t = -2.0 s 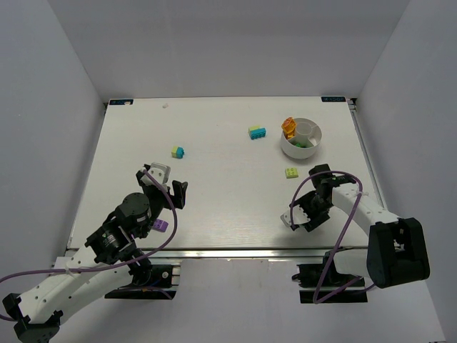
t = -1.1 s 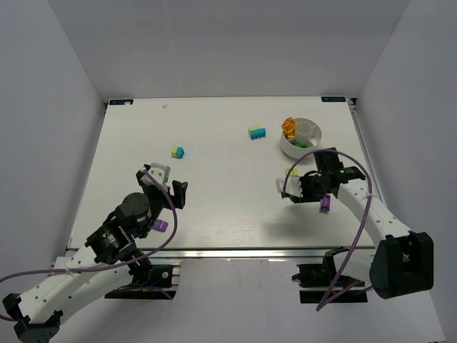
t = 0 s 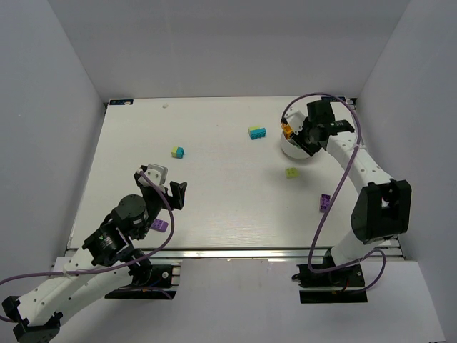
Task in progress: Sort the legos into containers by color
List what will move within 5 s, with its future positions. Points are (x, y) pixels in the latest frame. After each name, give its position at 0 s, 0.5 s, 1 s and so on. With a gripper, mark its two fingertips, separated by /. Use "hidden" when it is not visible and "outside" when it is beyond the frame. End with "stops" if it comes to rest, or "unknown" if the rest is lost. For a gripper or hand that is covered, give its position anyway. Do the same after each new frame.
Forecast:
purple lego brick: (159, 225) (159, 225) (159, 225) (159, 225) (159, 225) (159, 225) (159, 225) (159, 225) (159, 225) (160, 224) (181, 210)
robot's left gripper: (165, 175)/(186, 182) (165, 175)/(186, 182) (165, 175)/(186, 182) (165, 175)/(186, 182) (173, 177)/(183, 181) (191, 181)/(205, 183) (192, 175)/(213, 168) (165, 225)/(179, 205) (155, 229)/(166, 209) (154, 230)/(163, 213) (161, 223)/(166, 216)
robot's right gripper: (307, 150)/(313, 143) (308, 147)/(313, 139) (308, 146)/(313, 139) (307, 149)/(315, 137) (309, 137)/(320, 125) (280, 169)/(291, 159) (288, 171)/(299, 164) (290, 170)/(303, 161) stops

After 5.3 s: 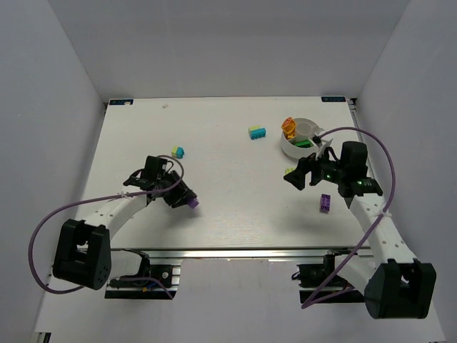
purple lego brick: (192, 202) (229, 178) (251, 173) (258, 172) hidden hidden (309, 135) (316, 131) (323, 128) (316, 135) (313, 138)
robot's left gripper: (189, 201)/(195, 196) (233, 174)/(236, 178) (250, 172)/(253, 179) (254, 170)/(258, 178) (260, 168)/(265, 176) (257, 160)/(269, 177) (224, 153)/(244, 167) (207, 163)/(227, 177) stops
robot's right gripper: (284, 176)/(298, 166) (276, 171)/(281, 166) (267, 161)/(273, 158) (257, 168)/(266, 167) (257, 169)/(264, 168) (262, 166)/(264, 166) (307, 132)/(310, 132) (330, 120)/(334, 121) (322, 122)/(325, 123) (316, 127)/(323, 131) (325, 135)/(328, 135)

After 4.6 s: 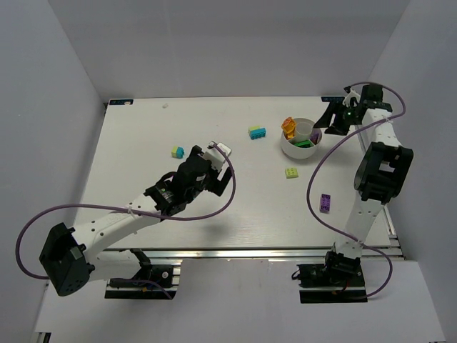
dark purple lego brick: (325, 203) (325, 203) (325, 203) (318, 203) (311, 204) (308, 204) (308, 204) (308, 194) (312, 167) (323, 133) (320, 127)
robot's right gripper: (315, 126)/(325, 131) (326, 151)/(328, 150) (318, 201)/(337, 199) (320, 195)/(332, 195) (318, 193)/(332, 193) (297, 196)/(309, 189) (299, 197)/(313, 190) (302, 200)/(308, 198) (306, 150)/(314, 147) (321, 122)/(329, 124) (318, 120)/(325, 122)

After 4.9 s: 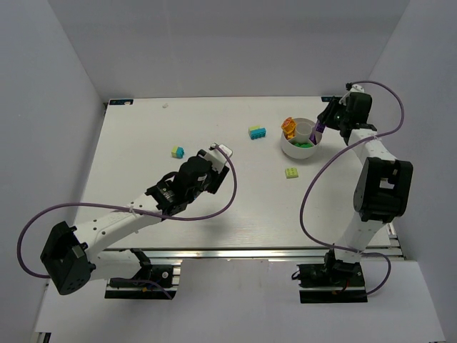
flat lime lego brick: (291, 173) (291, 173) (291, 173) (291, 173) hidden hidden hidden hidden hidden hidden (309, 110)
robot's left gripper: (208, 166)/(221, 175) (208, 167)/(220, 176) (208, 167)/(220, 176) (213, 173)/(218, 176) (198, 163)/(215, 172) (196, 161)/(213, 170) stops
robot's right gripper: (320, 117)/(327, 119) (315, 122)/(323, 124) (319, 119)/(331, 122) (289, 172)/(292, 155) (285, 174)/(282, 154) (289, 175)/(284, 160) (289, 178)/(284, 163) (290, 179)/(286, 168) (275, 164)/(274, 157) (302, 108)/(308, 104) (307, 104)/(313, 102)

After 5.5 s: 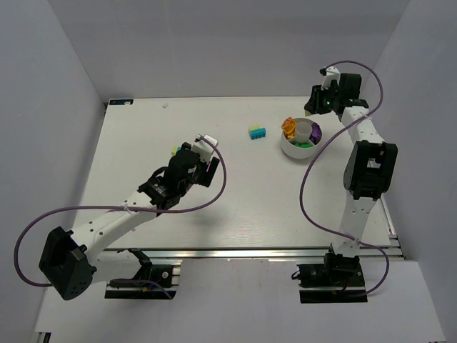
flat lime lego brick: (308, 113) (307, 117) (306, 121) (304, 121) hidden (303, 121) stops
robot's left gripper: (194, 159)/(212, 168) (194, 159)/(212, 168) (194, 159)/(212, 168) (194, 159)/(212, 168) (192, 160)/(199, 162) (168, 155)/(189, 157) stops
robot's right gripper: (306, 107)/(312, 106) (305, 111)/(312, 110) (303, 115)/(309, 114) (301, 115)/(310, 113) (262, 119)/(269, 101) (238, 131)/(248, 114) (242, 127)/(255, 113) (252, 126)/(266, 116) (246, 135)/(260, 126) (248, 141)/(262, 131) (253, 141)/(258, 136)

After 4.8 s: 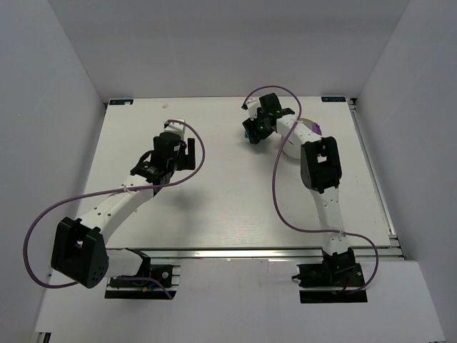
long teal lego brick: (251, 134) (251, 134) (247, 152) (244, 170) (240, 182) (238, 184) (236, 185) (238, 189) (242, 194) (244, 197) hidden
small lime lego brick: hidden hidden hidden hidden (236, 178) (234, 179) (231, 181) (231, 175) (231, 167) (227, 160) (220, 158)
robot's left gripper: (170, 156)/(191, 157) (170, 155)/(191, 157) (189, 156)/(209, 159) (223, 163)/(235, 165) (226, 172)/(237, 172) (229, 176)/(237, 174) (231, 179)/(237, 177) (234, 179)/(237, 178) (233, 177)/(237, 176) (225, 157)/(229, 156) (207, 164)/(213, 165)
robot's right gripper: (251, 142)/(260, 135) (254, 141)/(257, 137) (257, 159)/(258, 153) (254, 180)/(253, 173) (249, 184)/(247, 177) (245, 186)/(243, 179) (245, 185)/(244, 178) (246, 186)/(244, 179) (247, 187)/(245, 180) (259, 189)/(258, 182) (295, 155)/(298, 149)

